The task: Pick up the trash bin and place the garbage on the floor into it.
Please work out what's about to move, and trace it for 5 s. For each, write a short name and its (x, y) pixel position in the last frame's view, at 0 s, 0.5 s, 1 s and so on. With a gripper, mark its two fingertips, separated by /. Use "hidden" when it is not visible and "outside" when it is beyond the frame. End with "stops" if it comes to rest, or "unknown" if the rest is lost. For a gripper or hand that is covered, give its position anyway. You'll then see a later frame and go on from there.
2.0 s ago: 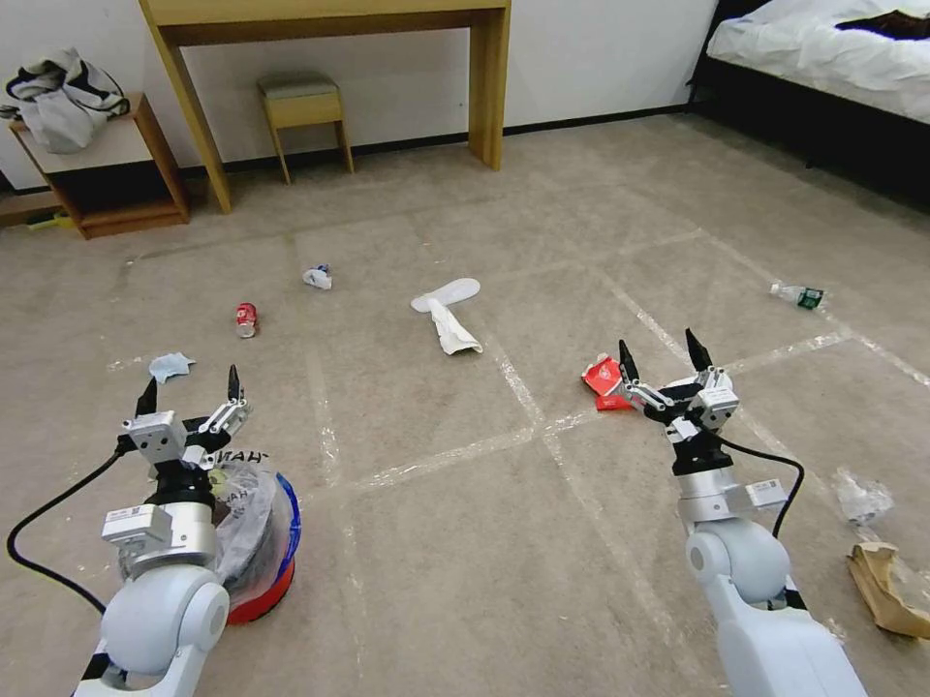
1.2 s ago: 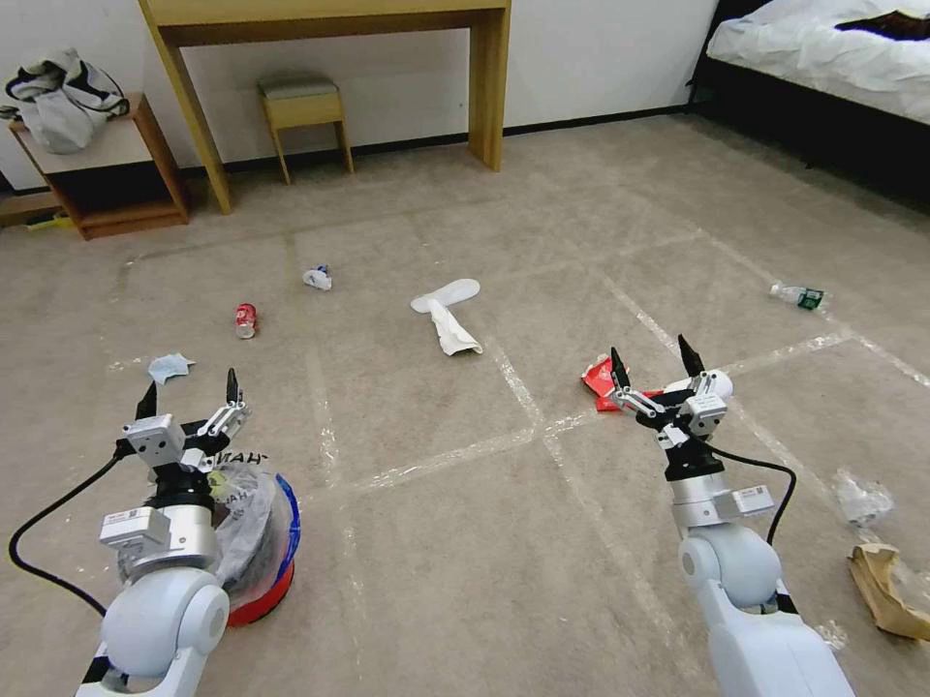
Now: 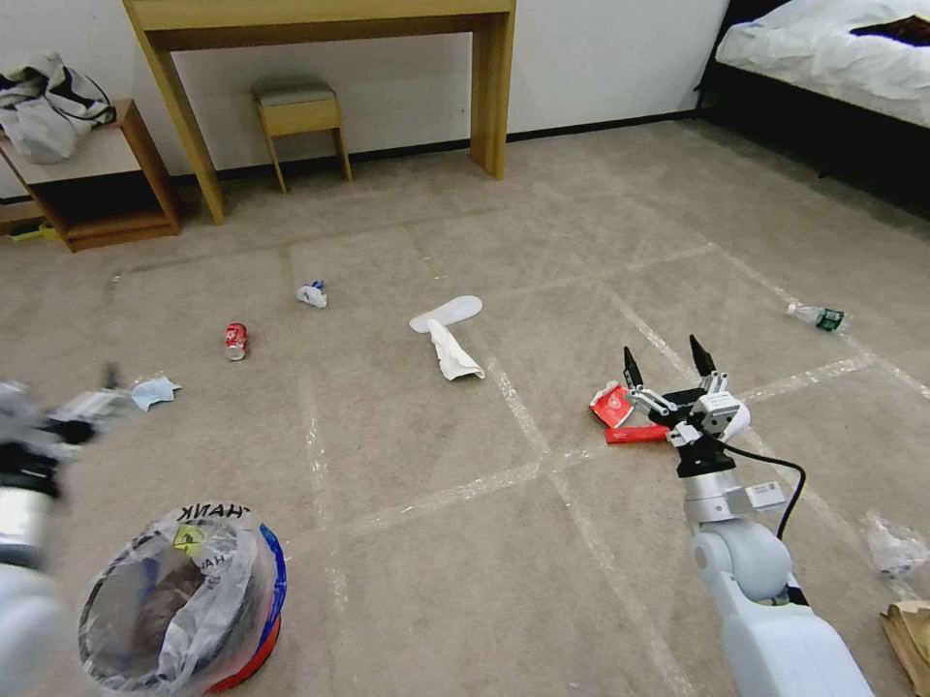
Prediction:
robot's left gripper: (8, 386)/(119, 369) outside/(47, 433) (68, 505)/(145, 484) (120, 541)/(185, 514) (69, 584)/(141, 554) (46, 592)/(123, 565) (94, 594)/(164, 567) (87, 606)/(158, 576) (90, 620)/(162, 590) (115, 631)/(161, 611) (135, 635)/(144, 631)
robot's right gripper: (695, 340)/(629, 350) (687, 348)/(624, 358) (685, 358)/(622, 369) (681, 367)/(619, 379) (677, 373)/(615, 386) (677, 375)/(616, 388) (683, 371)/(620, 384) stops

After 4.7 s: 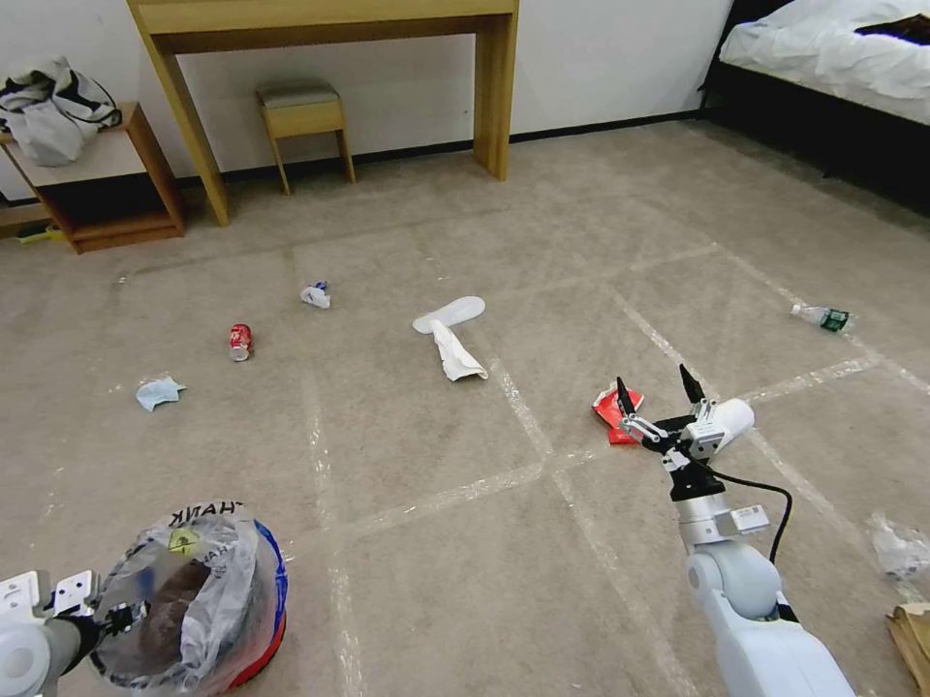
trash bin with plastic liner: (189, 600) (196, 585) (203, 570) (215, 550) (240, 519) (236, 526) (211, 542) stops
white paper towel: (456, 356) (455, 355) (454, 355) (453, 354) (453, 354) (453, 354) (456, 354) (469, 353) (488, 353) stops
robot's left gripper: (122, 630)/(153, 617) (139, 636)/(143, 635) (145, 628)/(146, 627) (142, 562)/(143, 562) (171, 543)/(171, 542) (174, 547)/(174, 547) (143, 568)/(144, 568) stops
robot's right gripper: (684, 369)/(622, 381) (684, 372)/(622, 383) (687, 369)/(624, 379) (694, 376)/(631, 383) (701, 374)/(635, 381) (703, 374)/(635, 381) (674, 365)/(609, 379) (671, 366)/(606, 379) (670, 367)/(605, 380) (681, 370)/(615, 381) (676, 374)/(611, 385)

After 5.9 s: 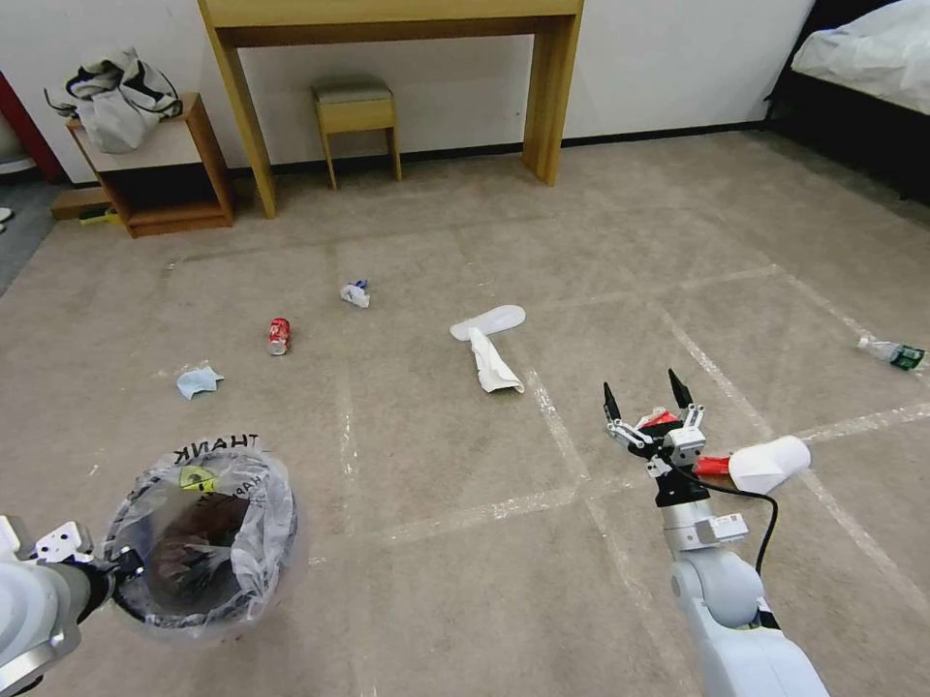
white paper towel: (493, 364) (494, 373) (496, 383) (497, 402) (499, 422) (501, 444) (504, 472) (507, 496) (507, 504) stops
robot's right gripper: (673, 374)/(608, 386) (673, 375)/(608, 387) (671, 376)/(607, 388) (671, 376)/(607, 388) (671, 376)/(607, 388) (669, 377)/(606, 389) (667, 377)/(604, 389) (666, 376)/(603, 389) (664, 371)/(601, 384) (648, 350)/(589, 363) (638, 349)/(579, 363)

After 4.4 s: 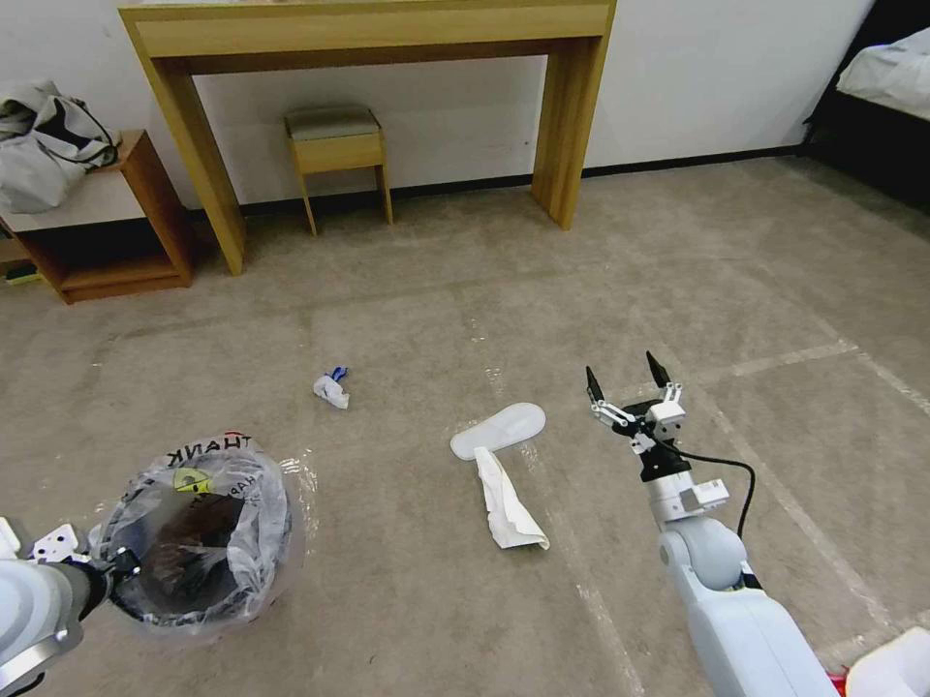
trash bin with plastic liner: (198, 540) (198, 540) (198, 541) (199, 541) (199, 543) (198, 544) (197, 550) (196, 556) stops
white paper towel: (507, 504) (507, 504) (508, 513) (512, 534) (513, 543) stops
robot's left gripper: (134, 571)/(135, 571) (134, 573)/(134, 573) (132, 572)/(133, 572) (132, 570)/(132, 570) (132, 574)/(133, 574) (132, 577)/(133, 577) (132, 581)/(132, 581) (129, 589)/(130, 589) stops
robot's right gripper: (650, 355)/(590, 369) (639, 348)/(580, 361) (635, 354)/(576, 367) (630, 353)/(572, 367) (609, 362)/(556, 378) (570, 398)/(527, 413) (549, 412)/(508, 426) (540, 447)/(500, 462) (528, 467)/(487, 478) (535, 490)/(493, 499) (531, 505)/(490, 512)

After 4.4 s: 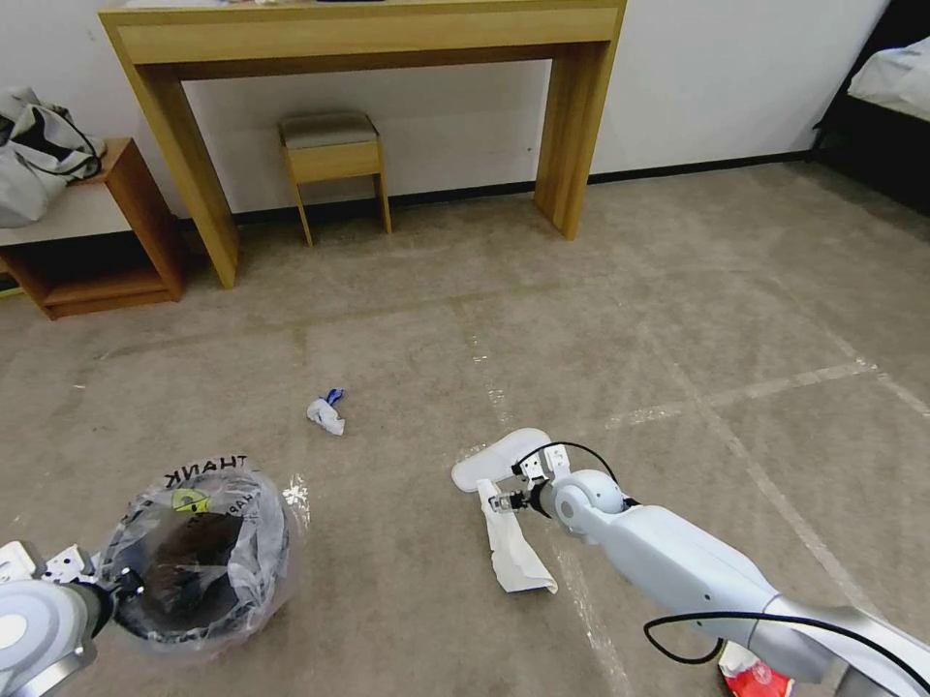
trash bin with plastic liner: (198, 559) (198, 558) (199, 558) (200, 556) (203, 552) (207, 552) (212, 552) (219, 552) (224, 554) (223, 558) (222, 562)
white paper towel: (513, 543) (513, 543) (513, 543) (510, 543) (501, 543) (527, 400) (466, 356) (346, 378) (265, 409) (242, 455) (218, 502)
robot's left gripper: (134, 592)/(134, 592) (134, 593)/(134, 592) (135, 592)/(136, 592) (138, 586)/(138, 586) (139, 583)/(140, 582) (143, 581)/(143, 581) (151, 584)/(151, 583) (160, 579)/(161, 579) (160, 581)/(160, 581) (154, 583)/(154, 583) (159, 589)/(159, 589)
robot's right gripper: (533, 487)/(491, 498) (533, 500)/(492, 508) (524, 513)/(484, 519) (508, 515)/(488, 518) (499, 513)/(499, 513) (525, 388)/(525, 388) (527, 244)/(527, 244) (377, 304)/(376, 304) (236, 405)/(236, 405) (213, 477)/(213, 477) (209, 485)/(209, 485)

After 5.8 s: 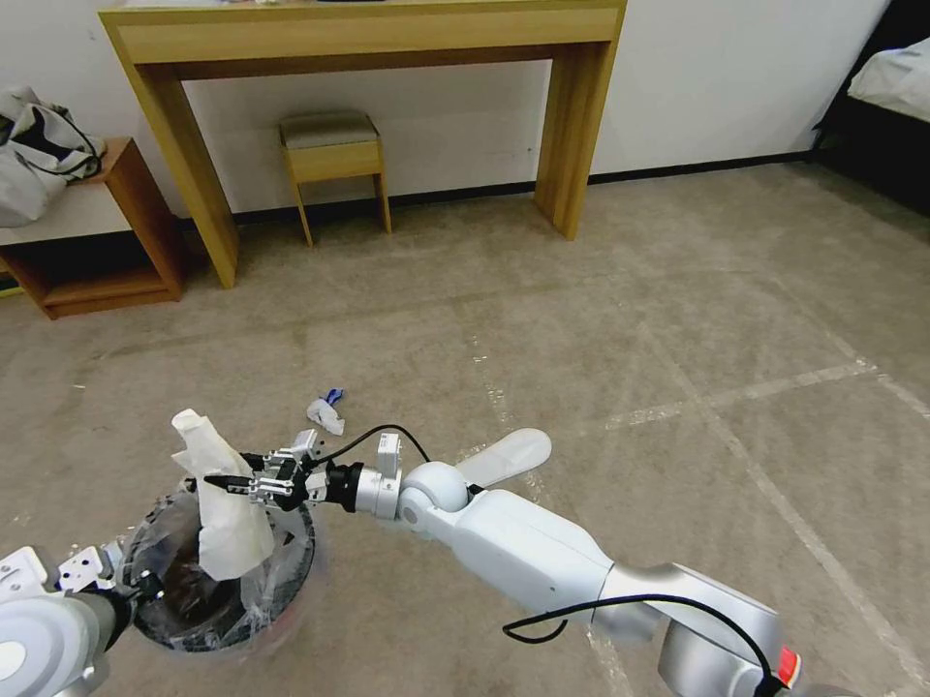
trash bin with plastic liner: (222, 562) (225, 559) (224, 555) (224, 550) (226, 543) (222, 543) (206, 545) (201, 548) (202, 546) (206, 540) (209, 534)
white paper towel: (224, 498) (208, 529) (205, 527) (204, 526) (204, 522) (197, 522) (174, 526) (168, 529) (169, 528) (172, 522) (176, 517)
robot's left gripper: (156, 591)/(156, 590) (158, 587)/(158, 587) (157, 584)/(157, 584) (157, 585)/(157, 584) (159, 579)/(160, 578) (156, 581)/(156, 581) (132, 591)/(132, 591) (132, 592)/(132, 592) (134, 592)/(134, 591) (138, 584)/(138, 584) (141, 579)/(141, 579)
robot's right gripper: (228, 459)/(216, 477) (231, 447)/(199, 496) (235, 424)/(199, 476) (252, 332)/(216, 381) (552, 232)/(510, 244) (646, 310)/(588, 318) (632, 363)/(575, 373) (621, 378)/(565, 390) (618, 379)/(562, 391) (617, 375)/(561, 386) (615, 372)/(561, 383)

